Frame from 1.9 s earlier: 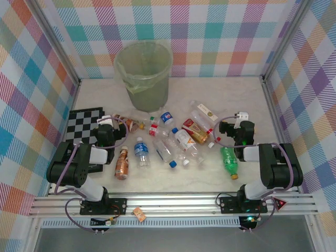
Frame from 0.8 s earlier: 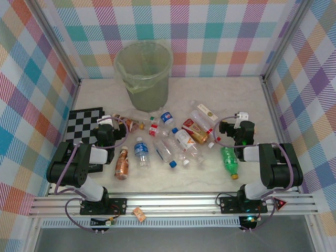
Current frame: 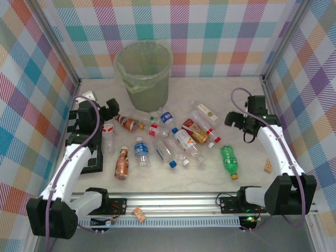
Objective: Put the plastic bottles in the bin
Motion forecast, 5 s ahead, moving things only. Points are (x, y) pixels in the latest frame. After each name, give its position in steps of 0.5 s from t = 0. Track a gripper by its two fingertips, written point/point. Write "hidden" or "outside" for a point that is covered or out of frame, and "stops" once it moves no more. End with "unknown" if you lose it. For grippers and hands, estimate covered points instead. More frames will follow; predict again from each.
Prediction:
green bottle with yellow cap: (229, 162) (229, 162) (227, 155) (206, 135) (181, 123) (170, 117) (161, 94) (149, 65) (143, 55) (145, 65) hidden
robot's left gripper: (94, 109)/(112, 102) (117, 125)/(129, 114) (124, 128)/(136, 118) (147, 130)/(158, 123) (171, 130)/(182, 129) (172, 126)/(179, 125) (156, 93)/(165, 92) (140, 63)/(148, 60) (140, 60)/(149, 59) (141, 75)/(151, 75) (140, 77)/(154, 77)
robot's right gripper: (229, 121)/(247, 127) (222, 154)/(238, 162) (223, 154)/(233, 159) (210, 129)/(217, 134) (173, 118)/(178, 122) (170, 114)/(177, 121) (197, 103)/(210, 111) (208, 123)/(224, 127) (212, 125)/(228, 128) (212, 116)/(227, 114) (207, 118)/(220, 116)

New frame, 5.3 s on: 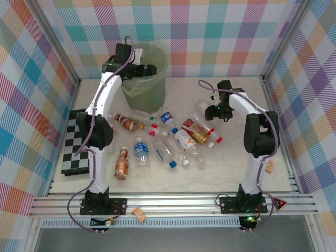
clear square bottle with cream label: (207, 112) (215, 110) (215, 110) (182, 117) (168, 119) (167, 117) (167, 116) (159, 95) (146, 73) (131, 52) (139, 57)
robot's left gripper: (139, 72)/(154, 72) (132, 58)/(150, 59) (123, 86)/(137, 84) (154, 110)/(163, 104) (152, 113)/(163, 106) (158, 114)/(166, 108) (160, 112)/(165, 107) (154, 95)/(159, 91) (133, 57)/(139, 54) (121, 45)/(127, 41) (131, 49)/(139, 46)
robot's right gripper: (209, 119)/(221, 117) (214, 120)/(223, 120) (219, 117)/(227, 119) (178, 130)/(184, 128) (172, 131)/(178, 129) (171, 129)/(177, 127) (170, 130)/(179, 126) (199, 117)/(216, 118) (211, 134)/(227, 136) (212, 136)/(227, 138) (212, 137)/(227, 138)

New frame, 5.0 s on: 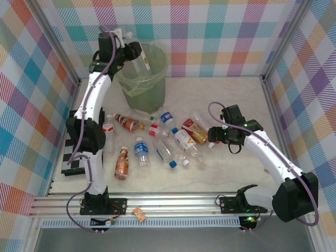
clear square bottle with cream label: (139, 57) (144, 70) hidden hidden hidden hidden hidden hidden hidden hidden hidden
clear bottle with red cap and red label: (206, 127) (206, 127) (205, 127) (206, 125) (208, 123) (211, 122) (216, 119) (210, 114) (183, 114) (168, 121) (166, 120)
robot's left gripper: (131, 49)/(139, 47) (140, 70)/(149, 70) (138, 73)/(151, 73) (135, 66)/(151, 66) (121, 66)/(139, 67) (121, 107)/(138, 105) (123, 129)/(135, 122) (126, 126)/(137, 118) (153, 122)/(163, 116) (162, 111)/(170, 105) (163, 108)/(168, 105)
robot's right gripper: (212, 137)/(227, 138) (213, 137)/(228, 138) (215, 138)/(230, 138) (213, 133)/(224, 133) (208, 132)/(219, 132) (210, 134)/(218, 134) (213, 136)/(218, 137) (210, 127)/(212, 128) (178, 135)/(179, 135) (167, 141)/(169, 140) (165, 141)/(171, 139)

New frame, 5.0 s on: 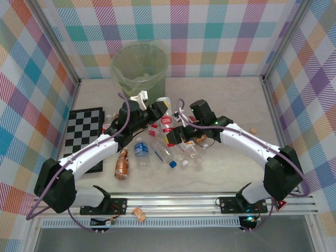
clear bottle with red cap and red label: (166, 120) (156, 97) (140, 62) (136, 58) (139, 75) (140, 84) (138, 85) stops
clear bottle with white and orange label: (188, 146) (188, 146) (188, 146) (188, 146) (188, 146) (188, 146) (188, 146) (188, 146) (189, 146) (189, 143) (191, 138)
red and gold bottle with white cap: (195, 132) (195, 132) (195, 132) (195, 132) (195, 132) (195, 132) (195, 132) (195, 132) (195, 131) (196, 126) (199, 123)
robot's left gripper: (163, 108)/(168, 105) (158, 91)/(164, 89) (130, 42)/(136, 38) (124, 32)/(130, 29) (131, 53)/(141, 52) (132, 55)/(145, 54) (129, 45)/(144, 44) (120, 70)/(135, 69) (128, 122)/(141, 117) (137, 135)/(147, 128) (142, 131)/(152, 124)
robot's right gripper: (165, 141)/(170, 139) (191, 124)/(202, 122) (194, 134)/(206, 134) (197, 136)/(210, 135) (199, 137)/(211, 136) (200, 138)/(215, 136) (201, 140)/(217, 139) (195, 149)/(207, 148) (188, 149)/(201, 149) (186, 149)/(197, 149) (188, 145)/(198, 146)

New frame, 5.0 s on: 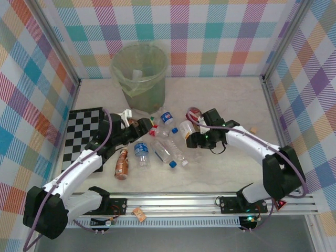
clear bottle with white and orange label: (191, 138) (179, 129) (179, 128) (178, 128) (175, 122) (158, 92) (142, 62) (140, 52) (143, 58) (146, 76) (147, 84)
robot's left gripper: (143, 131)/(153, 124) (167, 127)/(175, 121) (176, 125)/(181, 119) (177, 123)/(182, 118) (177, 122)/(182, 118) (166, 94)/(173, 92) (136, 56)/(144, 53) (133, 46)/(140, 41) (137, 55)/(146, 52) (137, 68)/(152, 66) (133, 62)/(149, 60)
robot's right gripper: (188, 145)/(198, 146) (178, 137)/(185, 138) (177, 136)/(183, 137) (177, 133)/(186, 134) (193, 127)/(204, 128) (203, 132)/(216, 135) (204, 138)/(217, 141) (205, 141)/(219, 144) (206, 141)/(220, 144) (206, 142)/(221, 145) (207, 141)/(223, 143)

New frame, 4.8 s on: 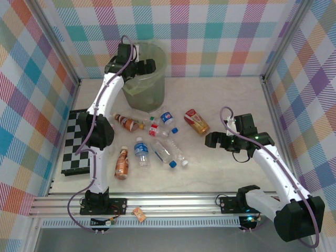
red and gold bottle with white cap: (198, 123) (198, 123) (198, 123) (198, 123) (197, 121) (180, 123) (168, 130) (160, 110) (152, 90) (144, 71) (142, 62)
robot's left gripper: (137, 68)/(152, 66) (121, 63)/(141, 62) (127, 117)/(144, 113) (134, 133)/(145, 126) (137, 131)/(148, 122) (154, 126)/(162, 118) (161, 125)/(171, 116) (163, 123)/(169, 117) (161, 119)/(168, 114) (136, 66)/(143, 61) (123, 41)/(131, 35)
robot's right gripper: (206, 142)/(222, 145) (206, 136)/(223, 137) (200, 131)/(216, 129) (197, 134)/(210, 132) (199, 133)/(208, 131) (183, 136)/(191, 135) (171, 141)/(177, 140) (170, 141)/(177, 140) (176, 139)/(188, 135) (187, 142)/(202, 140) (193, 146)/(208, 144)

